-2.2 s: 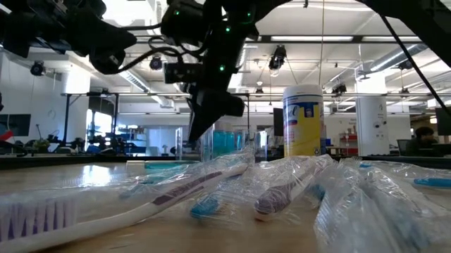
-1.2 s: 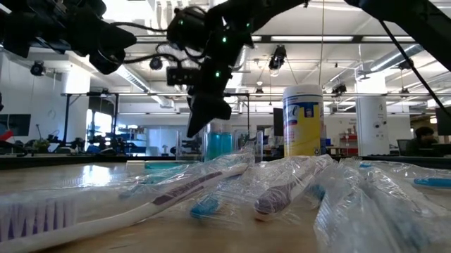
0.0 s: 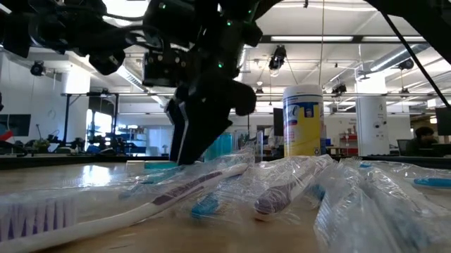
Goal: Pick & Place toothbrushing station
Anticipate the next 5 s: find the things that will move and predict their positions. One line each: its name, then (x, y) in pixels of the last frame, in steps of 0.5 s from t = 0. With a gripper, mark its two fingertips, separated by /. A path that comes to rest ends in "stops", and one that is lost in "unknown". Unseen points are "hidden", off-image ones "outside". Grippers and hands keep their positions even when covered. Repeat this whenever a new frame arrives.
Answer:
small teal mouthwash bottle: (163, 168) (163, 169) (160, 167) (158, 165) (155, 164) (153, 164) (153, 162) (158, 159) (169, 77) (213, 8) (254, 19)
robot's left gripper: (136, 39)/(134, 36) (136, 39)/(134, 36) (136, 39)/(134, 36) (136, 39)/(134, 36) (136, 39)/(134, 36) (136, 39)/(134, 36) (136, 39)/(134, 36) (136, 39)/(134, 36) (136, 36)/(134, 33) (135, 34)/(133, 31) (169, 40)/(169, 39)
robot's right gripper: (182, 166)/(173, 163) (184, 187)/(177, 184) (179, 183)/(177, 182) (179, 179)/(177, 178) (178, 183)/(176, 181) (176, 182)/(172, 180) (172, 192)/(168, 190) (169, 186)/(166, 185) (169, 95)/(166, 97) outside (253, 33)/(252, 36)

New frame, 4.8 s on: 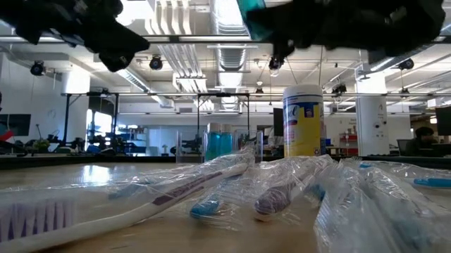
small teal mouthwash bottle: (252, 11) (256, 31) (257, 26) (259, 12) (259, 14) (256, 21) (254, 25) (252, 31) (250, 37) (249, 41) (247, 47)
robot's left gripper: (150, 46)/(149, 44) (208, 15)/(205, 7) (241, 5)/outside outside outside (250, 7)/outside (251, 19)/(247, 2) (247, 19)/(244, 6) (243, 26)/(240, 15) (244, 29)/(242, 21) (242, 33)/(241, 29)
robot's right gripper: (246, 15)/(244, 19) (252, 48)/(251, 51) (253, 39)/(251, 41) (253, 19)/(249, 23) (254, 21)/(250, 25) (253, 33)/(249, 36) (248, 34)/(245, 37) (247, 45)/(244, 49) (245, 46)/(243, 49) (245, 49)/(242, 53) (244, 52)/(241, 56)

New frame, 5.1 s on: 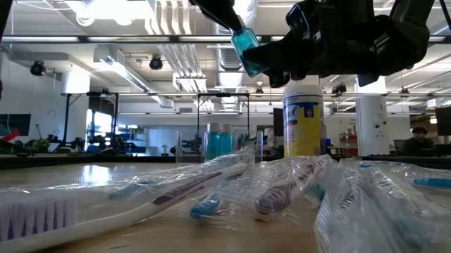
small teal mouthwash bottle: (247, 48) (246, 50) (232, 36) (219, 66) (222, 77) (221, 100) (222, 105) (224, 121) (227, 138) (230, 143) (230, 144)
robot's left gripper: (242, 33)/(241, 30) (240, 34)/(239, 30) (226, 22)/(225, 18) (216, 52)/(214, 52) (221, 66)/(216, 67) (220, 85)/(215, 87) (220, 88)/(215, 89) (224, 111)/(218, 113) (229, 125)/(224, 127) (231, 125)/(224, 128) (229, 105)/(222, 107)
robot's right gripper: (243, 55)/(240, 58) (241, 65)/(238, 72) (242, 83)/(241, 89) (246, 99)/(245, 103) (251, 89)/(245, 97) (251, 84)/(244, 94) stops

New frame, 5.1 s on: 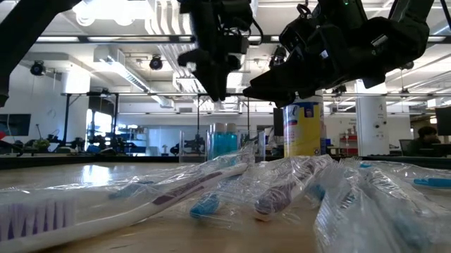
robot's left gripper: (223, 100)/(216, 101) (202, 47)/(201, 44) (153, 49)/(152, 49) (163, 53)/(163, 52) (179, 56)/(178, 55) (183, 44)/(182, 42) outside (181, 31)/(183, 27) (171, 126)/(189, 124) (166, 160)/(193, 162) (164, 191)/(185, 197)
robot's right gripper: (251, 84)/(244, 93) (251, 85)/(244, 94) (247, 85)/(242, 93) (262, 49)/(254, 57) (311, 20)/(310, 21) (334, 34)/(334, 35) (346, 33)/(346, 33) (350, 25)/(350, 25) (350, 31)/(350, 31) (350, 34)/(350, 34) (349, 34)/(349, 34)

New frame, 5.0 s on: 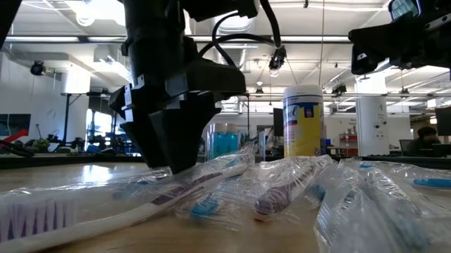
wrapped blue toothbrush: (131, 188) (99, 181) (175, 72) (191, 58) (199, 70) (197, 90) (193, 105) (189, 119) (193, 126) (196, 127) (204, 128)
robot's left gripper: (164, 191)/(185, 197) (170, 192)/(170, 193) (216, 51)/(217, 51) outside (203, 47)/(204, 46) (210, 73)/(210, 73) (209, 88)/(209, 88) (195, 96)/(195, 96) (203, 108)/(203, 108) (202, 106)/(204, 105) (195, 92)/(201, 87)
robot's right gripper: (349, 34)/(349, 34) (350, 43)/(350, 43) (351, 48)/(351, 48) (354, 50)/(353, 50) (354, 52)/(353, 52) (354, 49)/(353, 49) outside outside stops

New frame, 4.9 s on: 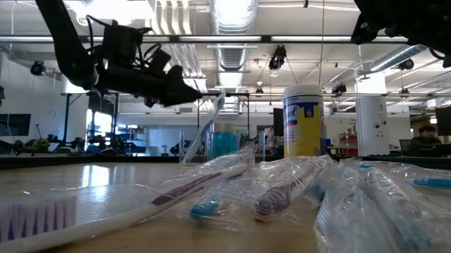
wrapped blue toothbrush: (218, 194) (218, 194) (218, 194) (218, 194) (203, 193) (175, 191) (135, 183) (126, 181) (124, 180) (129, 177) (134, 174)
wrapped purple and white toothbrush: (123, 209) (123, 209) (123, 209) (123, 209) (111, 208) (88, 203) (51, 190) (44, 188) (41, 188) (30, 179) (21, 171)
wrapped purple and white toothbrush: (289, 187) (289, 187) (289, 187) (289, 187) (285, 183) (280, 178) (280, 181) stops
robot's left gripper: (196, 99)/(203, 95) (191, 62)/(192, 51) (189, 74)/(189, 73) (223, 134)/(224, 132) (243, 159)/(253, 151) (231, 183)/(240, 183) (212, 159)/(212, 163) (195, 156)/(206, 157) (183, 180)/(193, 184) (192, 178)/(195, 179) (230, 132)/(230, 131)
robot's right gripper: outside outside (342, 11)/(342, 11) (333, 27)/(333, 28) stops

